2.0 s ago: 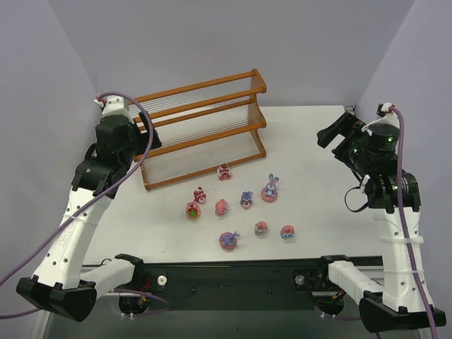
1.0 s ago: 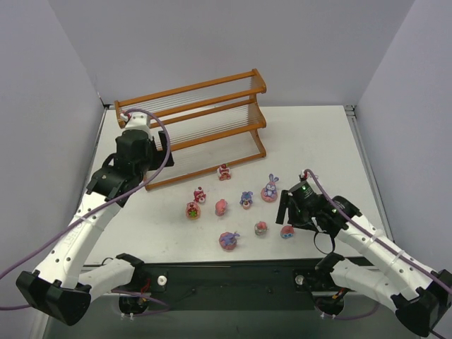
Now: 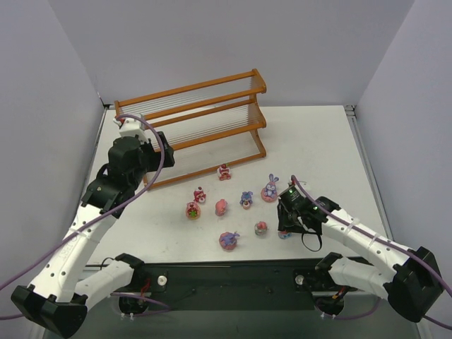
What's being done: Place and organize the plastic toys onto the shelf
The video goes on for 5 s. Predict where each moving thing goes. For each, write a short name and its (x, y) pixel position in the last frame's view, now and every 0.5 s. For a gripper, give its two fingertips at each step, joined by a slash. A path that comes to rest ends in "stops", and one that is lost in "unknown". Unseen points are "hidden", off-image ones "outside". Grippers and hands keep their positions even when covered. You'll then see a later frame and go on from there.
pink and blue toy figure: (285, 232) (278, 209) (262, 155) (243, 162) (236, 172) (236, 173) (234, 174) (234, 174) (234, 174) (229, 163) (230, 157)
robot's left gripper: (146, 153)/(172, 149) (142, 153)/(169, 148) (149, 152)/(176, 149) (211, 175)/(228, 187) (219, 163)/(235, 176) (225, 167)/(239, 182) (228, 172)/(239, 185) (229, 175)/(237, 186) (229, 177)/(236, 185) (227, 169)/(235, 175) (229, 165)/(236, 170)
robot's right gripper: (280, 229)/(288, 230) (276, 206)/(282, 206) (259, 144)/(265, 145) (240, 158)/(246, 159) (233, 168)/(238, 168) (232, 170)/(238, 171) (230, 171)/(236, 172) (230, 172)/(236, 172) (229, 171)/(241, 172) (234, 164)/(249, 164) (221, 162)/(233, 159)

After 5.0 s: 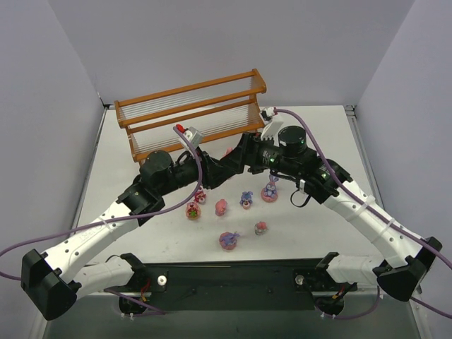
pink and blue toy figure: (230, 157) (232, 154) (242, 144) hidden hidden hidden hidden hidden (246, 116) stops
robot's left gripper: (229, 165)/(236, 170) (226, 163)/(237, 171) (180, 159)/(203, 163) (171, 168)/(194, 169) (171, 168)/(194, 170) (171, 170)/(194, 171) (171, 169)/(194, 171) (170, 169)/(194, 171) (168, 172)/(191, 173) (167, 175)/(190, 174) (157, 177)/(181, 171)
robot's right gripper: (221, 162)/(234, 159) (222, 160)/(229, 159) (236, 136)/(245, 134) (235, 125)/(243, 123) (237, 118)/(246, 117) (240, 113)/(248, 113) (240, 113)/(249, 113) (236, 115)/(253, 115) (236, 108)/(259, 110) (254, 111)/(271, 114) (230, 167)/(249, 164)

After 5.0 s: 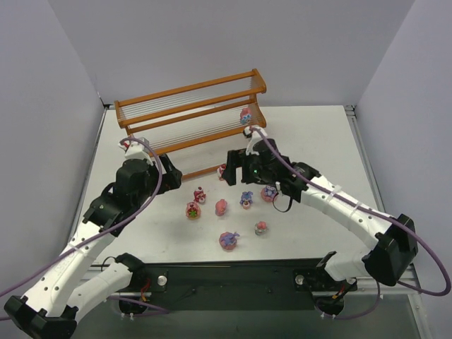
pink toy figure: (221, 207) (221, 207) (221, 207) (219, 206) (217, 205) (217, 187) (218, 163) (219, 142) (215, 135) (214, 135) (215, 141)
robot's left gripper: (156, 179)/(180, 173) (153, 181)/(178, 177) (153, 181)/(178, 177) (152, 173)/(175, 168) (152, 172)/(176, 168) (151, 169)/(176, 165) (146, 168)/(170, 161) (146, 169)/(170, 162) (147, 171)/(171, 164) (147, 172)/(171, 165) (167, 170)/(188, 172)
robot's right gripper: (224, 175)/(242, 170) (219, 214)/(230, 200) (219, 219)/(226, 203) (217, 219)/(225, 201) (216, 214)/(221, 201) (210, 207)/(219, 196) (211, 173)/(224, 166) (212, 144)/(227, 140) (210, 136)/(225, 132) (206, 128)/(221, 125) (206, 143)/(220, 140)

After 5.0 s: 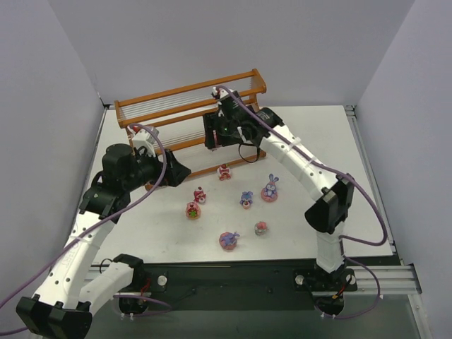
pink toy figure: (215, 141) (216, 161) (213, 171) (213, 172) hidden hidden (205, 138) (204, 138) (202, 137) (201, 137) hidden
robot's left gripper: (170, 167)/(190, 170) (195, 165)/(207, 176) (211, 171)/(218, 182) (212, 172)/(218, 178) (210, 172)/(216, 177) (206, 159)/(212, 163) (202, 149)/(208, 150) (200, 147)/(206, 149) stops
robot's right gripper: (206, 145)/(221, 141) (211, 163)/(224, 160) (208, 169)/(220, 167) (208, 170)/(219, 168) (203, 169)/(218, 166) (200, 159)/(217, 156) (195, 146)/(210, 143) (198, 144)/(204, 143) (195, 144)/(207, 141) (193, 142)/(207, 139) (189, 138)/(202, 136)

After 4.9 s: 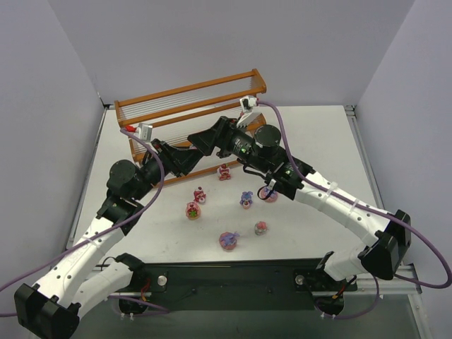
pink toy figure: hidden hidden (199, 136) (198, 133) (207, 135) (212, 135) (208, 126) (203, 123) (201, 125) stops
robot's left gripper: (199, 147)/(205, 149) (198, 147)/(204, 148) (197, 146)/(203, 147) (191, 148)/(205, 149) (149, 160)/(170, 161) (135, 174)/(159, 171) (131, 168)/(156, 163) (135, 170)/(162, 165) (132, 172)/(158, 168) (132, 179)/(158, 174) (132, 181)/(158, 176)
robot's right gripper: (189, 138)/(202, 136) (189, 138)/(201, 137) (190, 141)/(199, 140) (189, 138)/(198, 137) (198, 139)/(210, 136) (204, 139)/(216, 135) (199, 128)/(210, 126) (191, 120)/(202, 118) (189, 126)/(200, 124) stops

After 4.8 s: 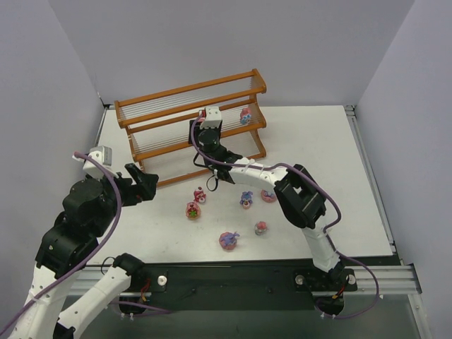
robot's left gripper: (132, 180)/(158, 175) (132, 181)/(157, 177) (132, 182)/(157, 177) (131, 182)/(157, 178) (131, 184)/(157, 180) (133, 187)/(159, 184) (142, 193)/(167, 192) (145, 193)/(169, 190) (144, 191)/(168, 189) (141, 190)/(166, 189) (128, 189)/(155, 183)
robot's right gripper: (192, 126)/(203, 125) (188, 126)/(206, 125) (186, 130)/(207, 127) (189, 125)/(214, 122) (221, 122)/(228, 123) (256, 173)/(277, 177) (258, 230)/(279, 228) (254, 235)/(272, 231) (250, 231)/(266, 226) (252, 228)/(261, 225) (204, 177)/(214, 174)

